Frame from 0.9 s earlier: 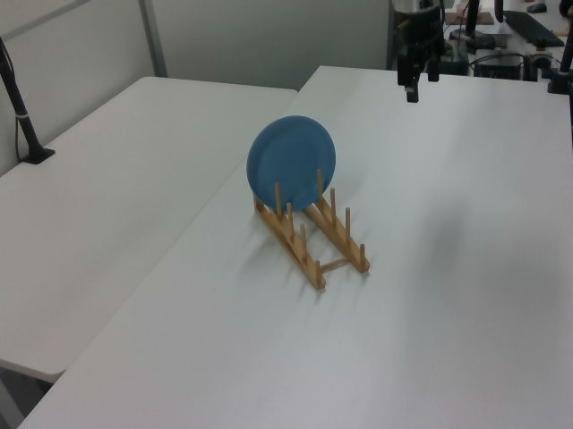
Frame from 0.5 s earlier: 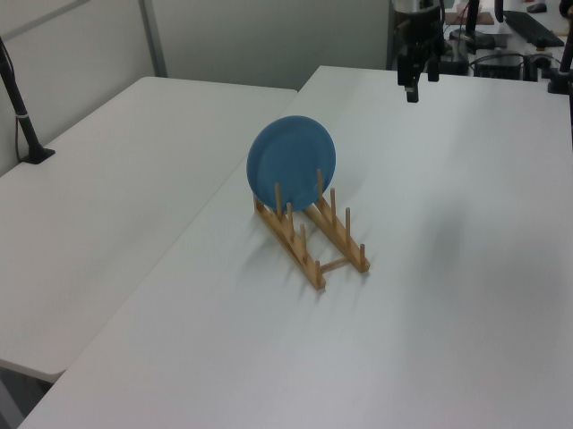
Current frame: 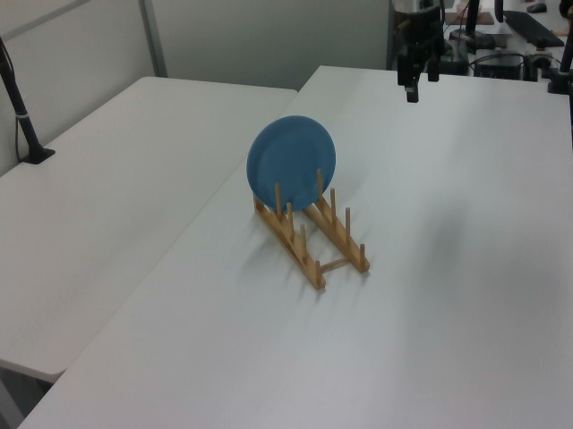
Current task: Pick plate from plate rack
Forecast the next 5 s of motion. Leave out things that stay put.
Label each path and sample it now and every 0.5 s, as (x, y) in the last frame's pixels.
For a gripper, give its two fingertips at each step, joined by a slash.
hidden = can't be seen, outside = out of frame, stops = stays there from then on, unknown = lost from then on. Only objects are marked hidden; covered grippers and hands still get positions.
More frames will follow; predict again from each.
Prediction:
blue plate: (291, 164) (291, 164) (291, 164) (291, 164) (291, 164) (291, 164) (291, 164) (292, 164) (289, 160) (281, 142) (271, 109)
gripper: (433, 83)/(414, 102) (420, 87)/(402, 106) (371, 76)/(364, 97) (338, 99)/(338, 121) (317, 103)/(317, 120) (314, 106)/(314, 117) (313, 101)/(313, 117) (311, 120)/(311, 136) (306, 127)/(306, 130) (303, 114)/(303, 117) (295, 84)/(294, 86)

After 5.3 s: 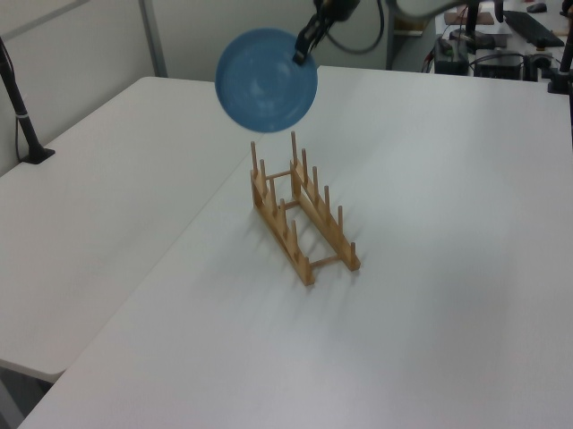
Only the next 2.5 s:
blue plate: (266, 80) (330, 94) (405, 139) (439, 167) (448, 172) (449, 172)
gripper: (300, 60)/(299, 62) (365, 80)/(363, 80) (430, 125)/(429, 126) (452, 148)/(452, 149) (467, 140)/(464, 150) (436, 91)/(424, 110)

